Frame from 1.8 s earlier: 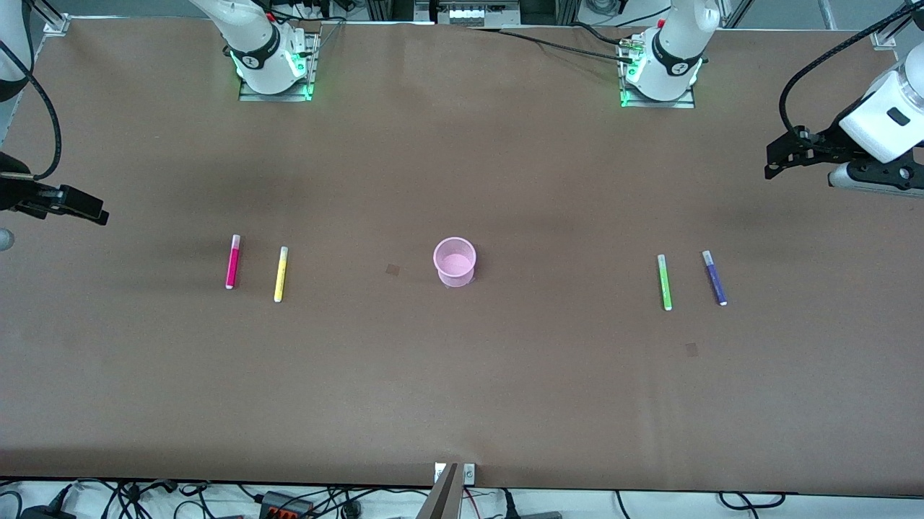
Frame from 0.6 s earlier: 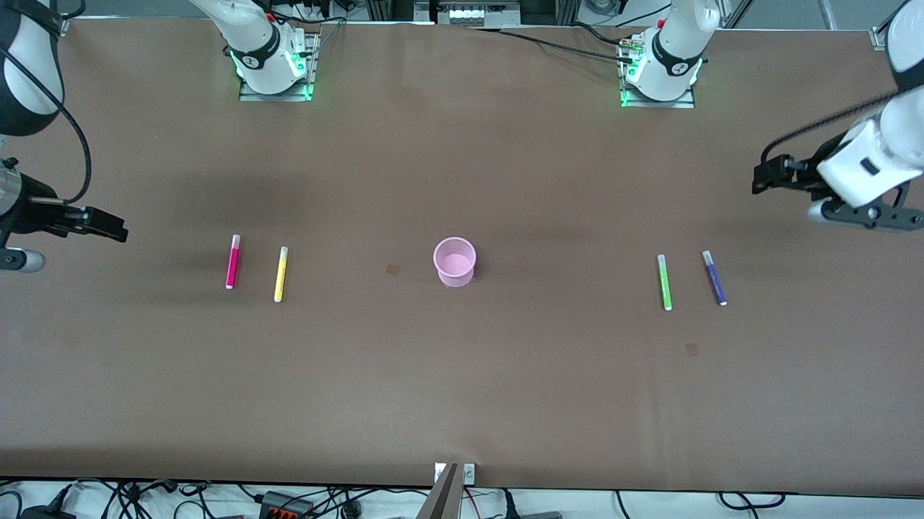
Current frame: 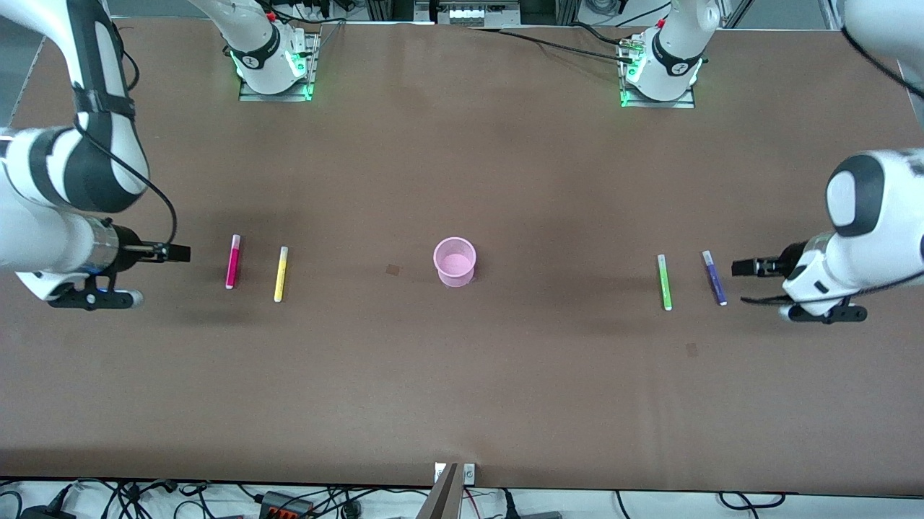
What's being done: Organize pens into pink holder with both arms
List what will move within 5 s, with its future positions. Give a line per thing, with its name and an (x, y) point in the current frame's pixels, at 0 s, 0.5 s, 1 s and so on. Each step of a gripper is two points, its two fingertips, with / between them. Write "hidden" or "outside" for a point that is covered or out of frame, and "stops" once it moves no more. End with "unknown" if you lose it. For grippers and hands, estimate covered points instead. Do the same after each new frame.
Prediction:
pink pen: (232, 261) (232, 261) (232, 261) (232, 261) (232, 261) (232, 261) (232, 261) (231, 265) (236, 273) (247, 281) (268, 285)
purple pen: (715, 278) (715, 278) (715, 278) (715, 277) (698, 278) (630, 270) (521, 258) (455, 255) (446, 256) stops
robot's left gripper: (734, 273)/(778, 272) (714, 303)/(751, 300) (709, 300)/(734, 298) (722, 299)/(729, 298) (699, 298)/(706, 299) (622, 295)/(628, 301) (512, 254)/(516, 262) (438, 249)/(440, 258) (427, 253)/(428, 261) (426, 249)/(426, 257) (432, 244)/(432, 263)
robot's right gripper: (139, 255)/(186, 257) (178, 280)/(220, 281) (204, 284)/(242, 284) (209, 280)/(246, 281) (214, 278)/(242, 279) (218, 278)/(238, 278) (219, 277)/(232, 278) (223, 278)/(230, 278) (212, 296)/(219, 294) (251, 294)/(257, 289) (271, 293)/(276, 286)

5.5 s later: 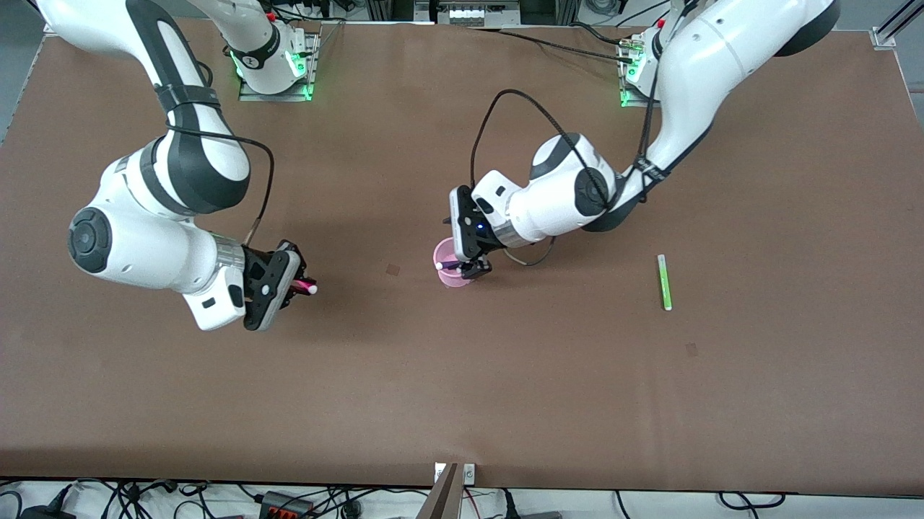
pink pen: (293, 285) (350, 271) (413, 255) (453, 247) (467, 243) (469, 247) (466, 255) (466, 258) stops
robot's left gripper: (446, 223)/(451, 265) (506, 213)/(528, 252) (623, 273)/(660, 297) (747, 288)/(794, 304) (773, 277)/(824, 286) (793, 241)/(848, 244) (795, 224)/(850, 224) (793, 214)/(849, 210) (788, 201)/(844, 200) stops
robot's right gripper: (307, 291)/(311, 283) (354, 285)/(357, 276) (432, 254)/(433, 245) (470, 256)/(471, 247) (483, 249)/(483, 241) (481, 252)/(481, 245) (475, 262)/(475, 254) (476, 264)/(476, 257) (476, 269)/(477, 257) (473, 284)/(478, 245) (461, 285)/(475, 244)

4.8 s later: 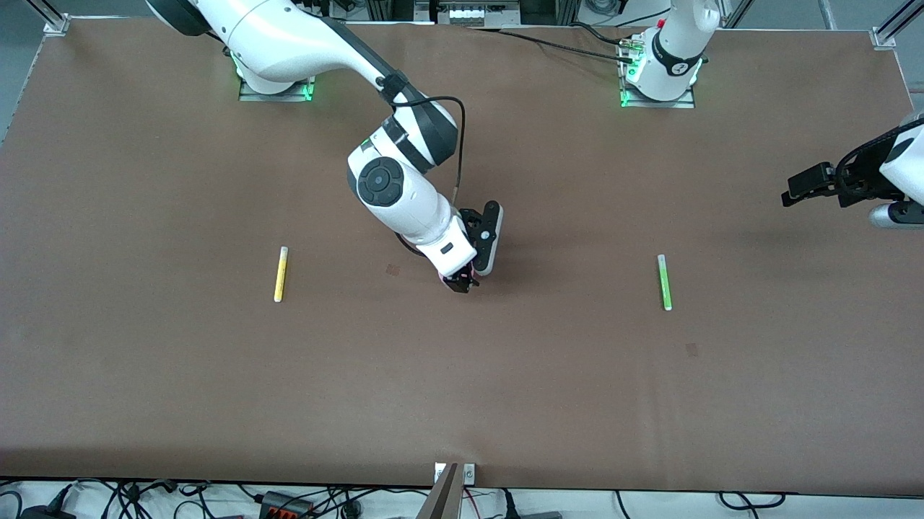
robot's right gripper: (473, 283)/(483, 243) (413, 290)/(438, 251) (321, 295)/(358, 268) (252, 278)/(293, 271) (185, 249)/(229, 258) (75, 237)/(126, 252) (9, 210)/(65, 221) (32, 192)/(88, 201) (44, 185)/(100, 190) stops

